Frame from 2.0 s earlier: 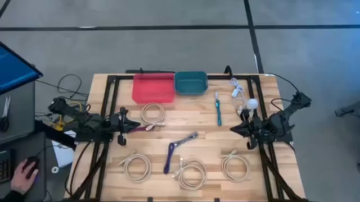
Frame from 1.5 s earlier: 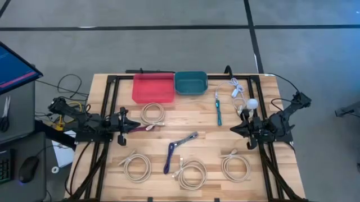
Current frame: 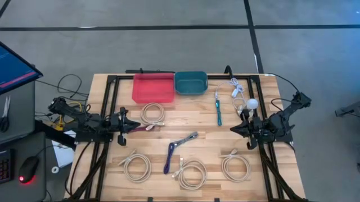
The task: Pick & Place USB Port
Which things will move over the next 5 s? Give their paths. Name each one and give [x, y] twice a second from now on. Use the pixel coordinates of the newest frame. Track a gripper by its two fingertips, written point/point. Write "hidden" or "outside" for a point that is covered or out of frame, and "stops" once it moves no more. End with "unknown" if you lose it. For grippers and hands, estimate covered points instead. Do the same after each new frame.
robot's left gripper: [140, 124]/[140, 125] [140, 124]/[140, 124] [140, 124]/[140, 124] [140, 124]/[140, 124] [138, 120]/[138, 121] [135, 114]/[135, 114] [140, 110]/[140, 110] stops
robot's right gripper: [230, 129]/[230, 129] [230, 129]/[230, 129] [230, 129]/[230, 129] [230, 129]/[230, 129] [232, 126]/[232, 126] [238, 115]/[238, 115] [236, 107]/[236, 107] [235, 99]/[235, 99] [232, 105]/[232, 105] [222, 105]/[222, 105] [220, 109]/[223, 108]

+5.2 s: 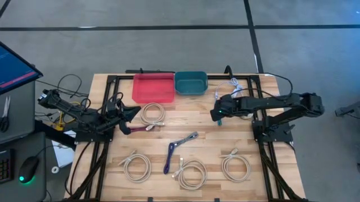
teal utility knife: [218, 112] [218, 112] [218, 112] [217, 113] [215, 109] hidden hidden hidden hidden [192, 84] [192, 85]
robot's right gripper: [219, 111]/[224, 110] [215, 116]/[220, 114] [217, 118]/[221, 116] [219, 117]/[219, 117] [217, 114]/[217, 114] [213, 100]/[213, 100] [206, 90]/[206, 90] [198, 82]/[198, 82] [196, 83]/[196, 83] stops

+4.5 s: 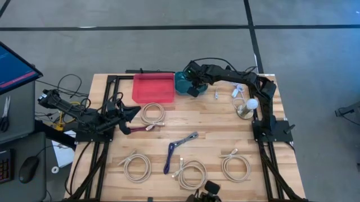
robot's right gripper: [195, 82]/[195, 82] [195, 82]/[196, 81] [195, 83]/[196, 81] [191, 82]/[191, 80] [201, 90]/[202, 88] [212, 104]/[212, 101] [215, 113]/[216, 110] [225, 124]/[226, 122] [238, 137]/[240, 136] [240, 142]/[241, 140] [237, 138]/[238, 136]

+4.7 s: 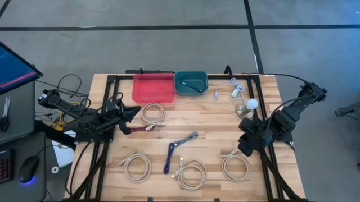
coiled beige cable: [236, 167] [236, 167] [236, 167] [236, 167] [236, 167] [236, 168] [238, 171] [232, 168] [227, 146] [205, 126] [190, 111]
robot's right gripper: [238, 140]/[240, 138] [239, 143]/[240, 141] [240, 154]/[244, 151] [241, 164]/[246, 159] [241, 164]/[246, 160] [245, 166]/[248, 162] [248, 166]/[248, 165] [241, 160]/[241, 160] [233, 140]/[233, 140] [212, 122]/[212, 122] [196, 107]/[196, 107]

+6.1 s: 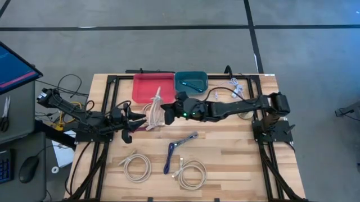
robot's left gripper: [146, 116]/[146, 120] [146, 116]/[146, 120] [146, 116]/[146, 120] [146, 116]/[146, 120] [150, 119]/[150, 123] [151, 118]/[151, 122] [150, 118]/[151, 122] [151, 119]/[151, 123] [153, 122]/[153, 122] [153, 121]/[153, 125] [152, 116]/[153, 123]

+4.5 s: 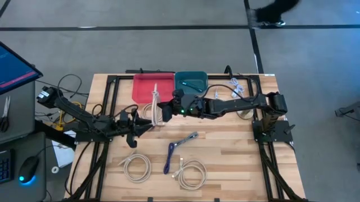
coiled beige cable: [155, 107] [154, 108] [154, 107] [147, 98] [141, 90] [140, 86] [144, 83] [147, 81] [148, 83] [152, 88] [154, 90]
robot's left gripper: [153, 121]/[153, 125] [152, 116]/[153, 123] [152, 120]/[153, 120] [145, 109]/[145, 110] [138, 101]/[138, 102] [139, 97]/[140, 97] [145, 90]/[145, 90] [149, 86]/[149, 86] [149, 88]/[149, 88] [148, 87]/[150, 87] [149, 89]/[149, 91]
robot's right gripper: [157, 104]/[157, 104] [157, 107]/[157, 107] [157, 106]/[157, 106] [158, 103]/[159, 101] [171, 96]/[172, 94] [179, 97]/[180, 95] [206, 90]/[208, 88] [218, 93]/[220, 91] stops

